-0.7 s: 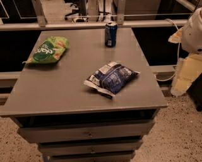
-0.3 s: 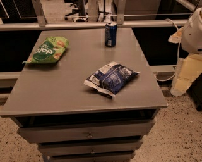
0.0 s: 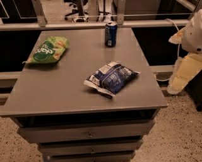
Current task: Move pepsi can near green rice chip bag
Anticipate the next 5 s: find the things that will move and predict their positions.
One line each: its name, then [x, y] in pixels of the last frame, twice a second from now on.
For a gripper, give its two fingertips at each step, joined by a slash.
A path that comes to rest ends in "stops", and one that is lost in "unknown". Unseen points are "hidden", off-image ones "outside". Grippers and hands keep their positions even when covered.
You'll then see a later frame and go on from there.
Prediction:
robot gripper: [171, 91]/[170, 40] [161, 85]/[170, 45] [154, 81]/[167, 47] [149, 78]/[164, 47] [143, 74]/[161, 45] [137, 67]/[158, 42] [130, 61]/[152, 39] [123, 55]/[146, 34] [117, 50]/[140, 31] [112, 47]/[134, 29] [107, 45]/[128, 28]

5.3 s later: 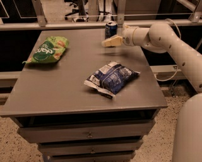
blue pepsi can: [111, 34] [110, 35] [109, 35] [105, 30] [97, 30] [87, 34] [78, 39] [72, 43] [69, 43] [68, 44] [67, 46]
robot gripper: [103, 44]/[124, 27] [101, 41]/[117, 28] [103, 39]/[111, 31] [99, 35]/[107, 26] [91, 35]/[99, 26] [81, 39]/[90, 29] [72, 44]/[80, 34] [66, 48]/[73, 37] [63, 48]/[71, 37] [61, 50]/[69, 37] [58, 53]/[69, 35]

